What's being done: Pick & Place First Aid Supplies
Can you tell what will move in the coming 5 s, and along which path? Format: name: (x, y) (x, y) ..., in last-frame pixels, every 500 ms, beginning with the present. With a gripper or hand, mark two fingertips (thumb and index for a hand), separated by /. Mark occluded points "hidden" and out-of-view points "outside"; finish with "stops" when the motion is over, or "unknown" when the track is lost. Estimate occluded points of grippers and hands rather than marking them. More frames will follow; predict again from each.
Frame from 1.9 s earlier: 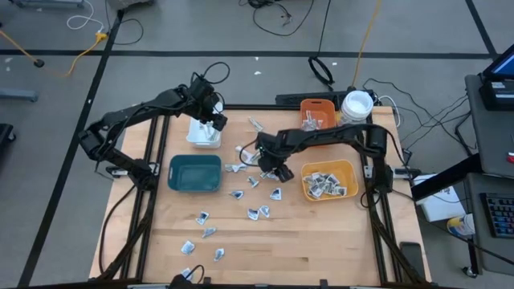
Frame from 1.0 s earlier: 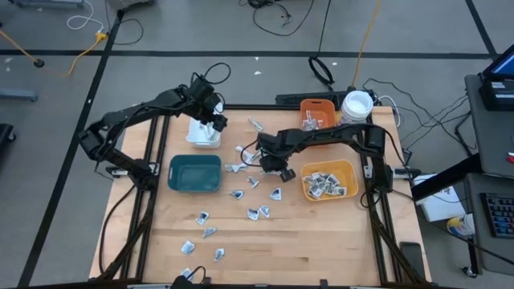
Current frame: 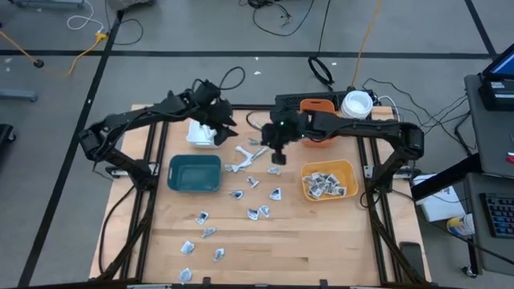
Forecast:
long white sachet: (256, 142) (257, 140) (257, 137) (237, 133) (217, 128) (201, 128) stops
robot's left gripper: (238, 125)/(239, 134) (261, 134)/(258, 143) (261, 137)/(260, 142) (258, 129)/(258, 129) (230, 121)/(230, 121) (205, 118)/(205, 118) (200, 116)/(206, 117) (200, 116)/(212, 121) (205, 121)/(217, 125) (208, 123)/(220, 125) (211, 124)/(222, 126)
robot's right gripper: (260, 141)/(260, 141) (257, 135)/(257, 135) (258, 135)/(258, 135) (260, 130)/(261, 126) (268, 120)/(270, 113) (262, 128)/(262, 120) (297, 115)/(299, 110) (324, 127)/(327, 123) (337, 132)/(341, 128) (334, 138)/(338, 134) (331, 137)/(334, 133)

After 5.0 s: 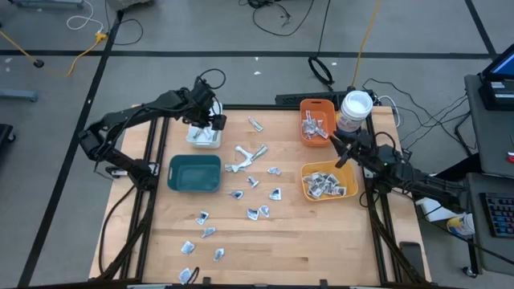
hand on the right: outside outside outside outside (219, 287)/(214, 282) (226, 287)/(224, 282) (225, 287)/(224, 281) (219, 287)/(221, 280) stops
robot's left gripper: (211, 124)/(222, 126) (219, 119)/(228, 121) (237, 102)/(242, 105) (246, 103)/(253, 107) (251, 116)/(258, 120) (254, 124)/(261, 127) (257, 127)/(259, 127) (256, 123)/(257, 125) (258, 121)/(255, 126) (261, 119)/(253, 128) (256, 126)/(252, 130)

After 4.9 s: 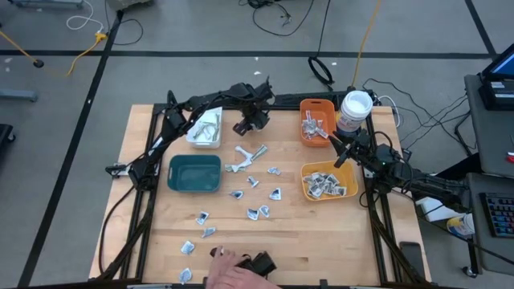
long white sachet: (254, 124) hidden hidden hidden (205, 119) (202, 127) (203, 128) (204, 128) (204, 128) (204, 128) hidden
hand on the right: (218, 287)/(222, 276) (217, 287)/(220, 276) (206, 287)/(207, 279) (184, 287)/(181, 283) (166, 287)/(164, 285) (157, 287)/(154, 286) (157, 287)/(153, 286) outside outside outside outside
robot's left gripper: (257, 124)/(252, 130) (252, 129)/(252, 130) (253, 122)/(253, 122) (233, 114)/(233, 114) (214, 118)/(214, 118) (210, 127)/(210, 127) (205, 124)/(214, 127) (214, 121)/(221, 129) (231, 128)/(239, 136) (246, 135)/(254, 142) (254, 147)/(261, 155)

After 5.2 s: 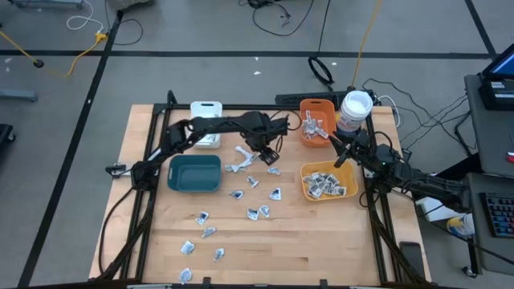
long white sachet: (259, 153) hidden hidden hidden (249, 140) hidden (202, 125) (203, 130) stops
robot's left gripper: (256, 149)/(263, 156) (256, 153)/(262, 160) (257, 160)/(257, 160) (254, 150)/(254, 150) (245, 135)/(245, 135) (220, 122)/(220, 122) (205, 125)/(205, 125) (208, 128)/(209, 129) (206, 122)/(216, 127) (212, 123)/(210, 134) (233, 126)/(228, 134)

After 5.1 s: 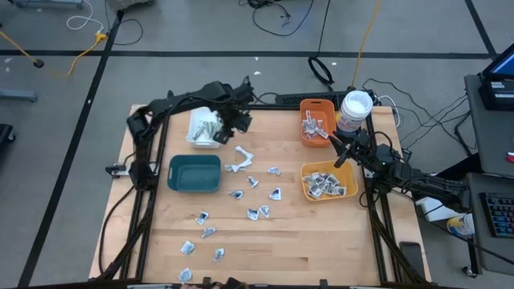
long white sachet: (244, 152) (244, 152) (244, 152) (245, 152) (245, 143) (236, 131) (214, 121) (202, 122) (202, 129) stops
robot's left gripper: (237, 129)/(232, 137) (244, 139)/(237, 148) (245, 149)/(239, 158) (243, 150)/(241, 153) (242, 147)/(242, 147) (238, 133)/(238, 134) (221, 119)/(221, 119) (202, 122)/(202, 122) (205, 132)/(206, 132) (204, 126)/(213, 129) (204, 120)/(212, 129)

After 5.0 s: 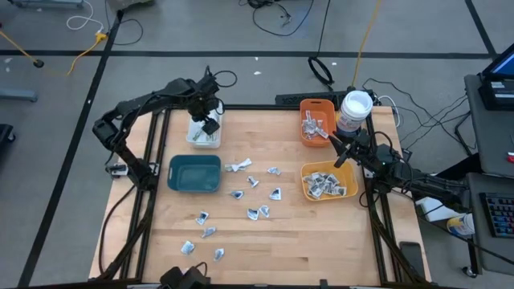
long white sachet: (242, 165) (242, 165) (242, 165) (242, 165) (242, 165) (242, 165) (241, 158) (240, 151) (229, 143) (215, 136) (202, 128)
robot's left gripper: (204, 120)/(212, 129) (221, 127)/(229, 136) (233, 138)/(240, 148) (241, 151)/(247, 161) (241, 162)/(247, 172) (246, 164)/(250, 170) (248, 167)/(249, 168) (246, 155)/(246, 155) (236, 138)/(236, 138) (208, 116)/(208, 116) (210, 122)/(210, 122)

